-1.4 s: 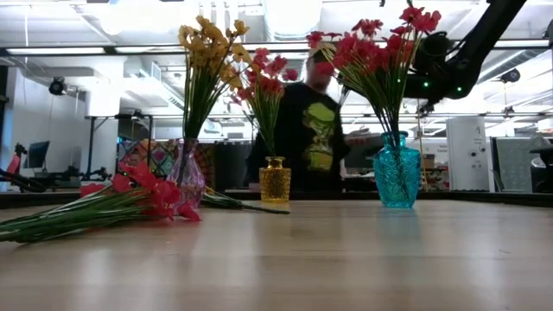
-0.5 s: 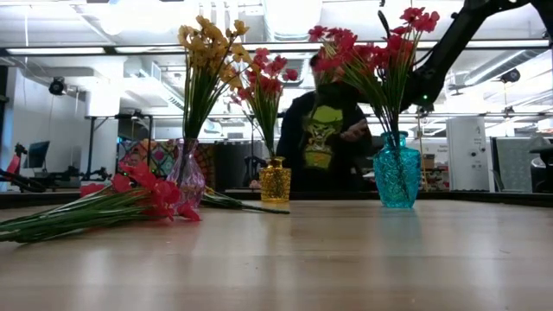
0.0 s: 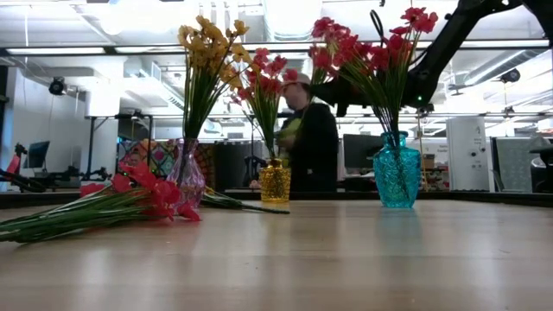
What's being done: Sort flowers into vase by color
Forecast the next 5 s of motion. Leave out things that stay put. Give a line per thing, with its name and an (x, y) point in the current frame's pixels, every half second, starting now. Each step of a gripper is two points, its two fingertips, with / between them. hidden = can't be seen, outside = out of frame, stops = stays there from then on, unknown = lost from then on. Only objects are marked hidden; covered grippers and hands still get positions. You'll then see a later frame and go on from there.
pink flower bunch: (318, 67) (313, 69) (307, 70) (304, 71) (302, 72) (300, 72) (299, 77) (297, 90) (294, 104) (293, 107) (294, 109)
robot's right gripper: (308, 90)/(308, 90) (300, 83)/(300, 83) (295, 82)/(295, 82) (294, 86)/(294, 87) (292, 86)/(292, 86) (291, 90)/(292, 91) (290, 90)/(290, 91) (289, 94)/(290, 97) (285, 101)/(286, 107) (286, 104)/(290, 113) (296, 100)/(301, 109)

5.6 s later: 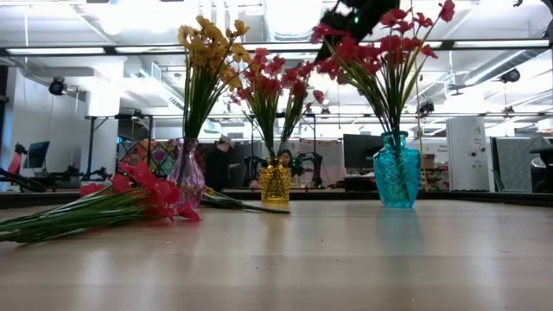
red flower bunch: (97, 207) (97, 207) (97, 207) (100, 194) (115, 127) (129, 59) (138, 19) hidden hidden hidden (165, 11)
robot's left gripper: outside outside (25, 100)/(65, 81) (34, 196)/(91, 195) (40, 235)/(70, 239) outside outside outside outside outside outside
robot's right gripper: (314, 67)/(322, 73) (333, 26)/(341, 34) (348, 7)/(353, 19) outside/(347, 7) outside outside outside outside outside outside outside

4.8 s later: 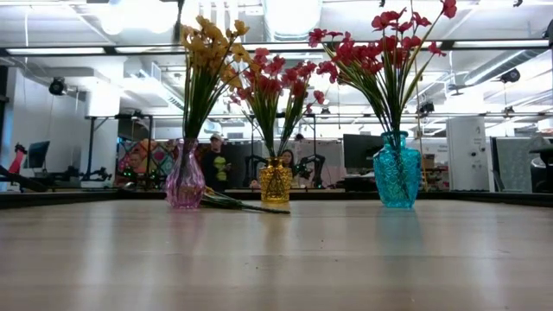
red flower bunch: (179, 7) (144, 16) (124, 20) (124, 17) (138, 16) (259, 15) (366, 13) (369, 14) (371, 15) (372, 21) (370, 29)
robot's left gripper: outside outside outside outside outside outside outside outside (209, 3)/outside (207, 18)/(202, 6) (207, 21)/(202, 9)
robot's right gripper: outside outside outside outside outside outside (348, 3)/(348, 4) (351, 11)/(352, 11) (355, 10)/(356, 10) (357, 16)/(357, 16) (356, 30)/(356, 30)

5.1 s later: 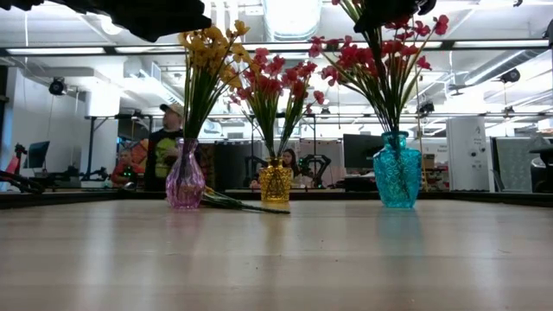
red flower bunch: (369, 31) (366, 38) (363, 45) (362, 49) (362, 53) (361, 57) (354, 63) (347, 67) stops
robot's left gripper: (207, 22)/(202, 10) (207, 22)/(201, 11) (206, 24)/(201, 13) (205, 30)/(199, 19) (204, 32)/(199, 22) (202, 41)/(196, 30) stops
robot's right gripper: (356, 31)/(356, 31) (359, 43)/(359, 43) (356, 50)/(356, 50) (353, 53)/(355, 53) (350, 53)/(359, 52) (348, 46)/(362, 47) (350, 48)/(366, 51) (364, 54)/(380, 57) (364, 33)/(378, 40) outside/(378, 7) (351, 38)/(357, 30)

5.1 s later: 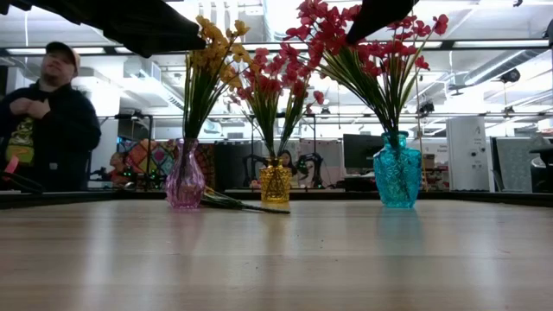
red flower bunch: (346, 67) (346, 67) (349, 61) (353, 56) (357, 54) (361, 62) (371, 74) stops
robot's left gripper: (201, 43)/(196, 31) (201, 43)/(196, 31) (201, 43)/(196, 31) (201, 43)/(196, 31) (201, 43)/(196, 31) (201, 43)/(196, 31) (201, 43)/(196, 31) (201, 43)/(196, 31) (199, 36)/(192, 22) (125, 9)/outside outside
robot's right gripper: (350, 42)/(356, 34) (348, 65)/(354, 57) (344, 63)/(348, 58) (346, 58)/(348, 56) (360, 36)/(362, 36) (365, 56)/(368, 55) (372, 72)/(374, 70) (369, 68)/(376, 65) (384, 50)/(392, 50) (394, 26)/(401, 32) outside/(452, 16)

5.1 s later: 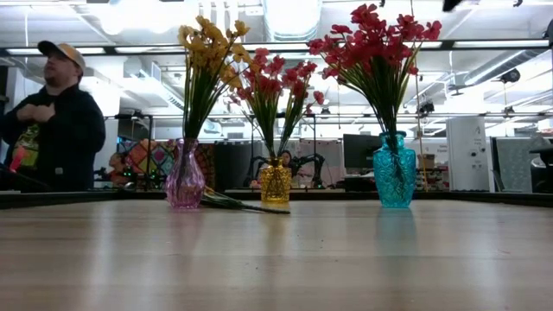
robot's right gripper: outside/(452, 11) (319, 33)/(321, 49) (232, 160)/(242, 156) (218, 181)/(231, 177) (232, 187)/(245, 184) (233, 191)/(251, 190) (235, 191)/(252, 188) (236, 192)/(252, 189) (237, 194)/(253, 190) (242, 212)/(257, 208) (246, 211)/(258, 208)

